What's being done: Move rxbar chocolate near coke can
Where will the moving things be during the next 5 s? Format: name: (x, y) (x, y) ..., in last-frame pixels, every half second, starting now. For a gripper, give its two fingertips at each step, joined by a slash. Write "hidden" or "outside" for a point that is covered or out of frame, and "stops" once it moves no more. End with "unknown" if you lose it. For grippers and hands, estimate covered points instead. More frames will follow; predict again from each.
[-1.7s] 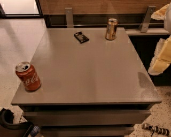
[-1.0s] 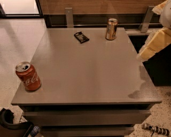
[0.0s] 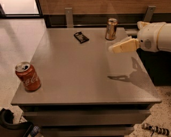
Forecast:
robot gripper: (110, 49)/(139, 24) (109, 47)/(139, 20) (100, 43)/(129, 19) (88, 39)/(116, 20) (80, 37)/(106, 21) (71, 38)/(95, 25) (69, 39)/(92, 27) (71, 40)/(94, 29) (73, 42)/(95, 31) (72, 44)/(93, 32) (73, 43)/(91, 33)

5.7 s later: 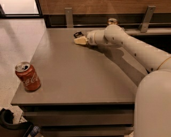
black rxbar chocolate bar: (81, 37) (81, 37) (81, 37) (81, 37) (81, 37) (81, 37) (90, 35) (101, 33) (106, 32) (103, 35) (91, 41)
robot gripper: (75, 41)/(88, 33) (76, 39)/(86, 34) (78, 38)/(84, 34) (78, 38)/(84, 34) (78, 38)/(84, 34) (78, 38)/(84, 34) (88, 37)/(94, 33) (100, 35)/(106, 29) (104, 35)/(110, 28) (101, 38)/(107, 30) (90, 45)/(95, 37)

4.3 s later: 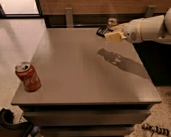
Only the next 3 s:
black rxbar chocolate bar: (107, 33) (95, 39) (83, 45) (65, 56) (57, 64) (53, 69) (50, 71)
robot gripper: (105, 36)/(111, 28) (94, 43)/(99, 35) (82, 50)/(88, 41) (64, 61)/(70, 51) (56, 70)/(62, 58) (52, 74)/(58, 63) (49, 77)/(55, 64)

